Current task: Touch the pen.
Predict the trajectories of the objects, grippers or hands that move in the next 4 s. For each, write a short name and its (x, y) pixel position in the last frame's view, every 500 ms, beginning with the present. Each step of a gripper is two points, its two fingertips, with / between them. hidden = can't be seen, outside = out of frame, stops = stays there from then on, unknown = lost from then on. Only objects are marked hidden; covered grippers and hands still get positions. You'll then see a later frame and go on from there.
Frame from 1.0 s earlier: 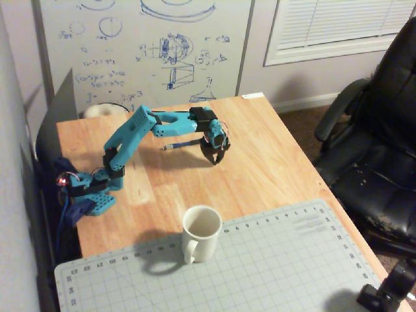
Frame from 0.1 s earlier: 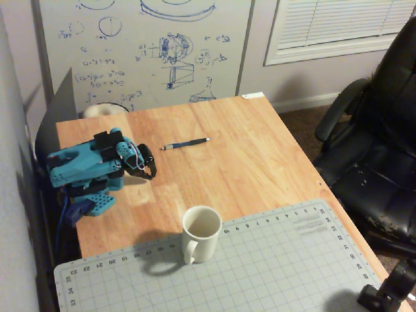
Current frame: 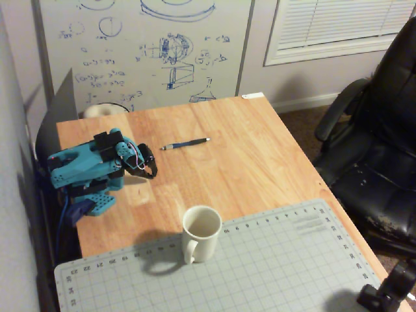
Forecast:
robot gripper: (153, 177)/(151, 179) (156, 173)/(154, 174) (169, 154)/(167, 155) (193, 142)/(191, 143) (204, 138)/(202, 140) (204, 139)/(201, 140) (201, 137)/(198, 138) stops

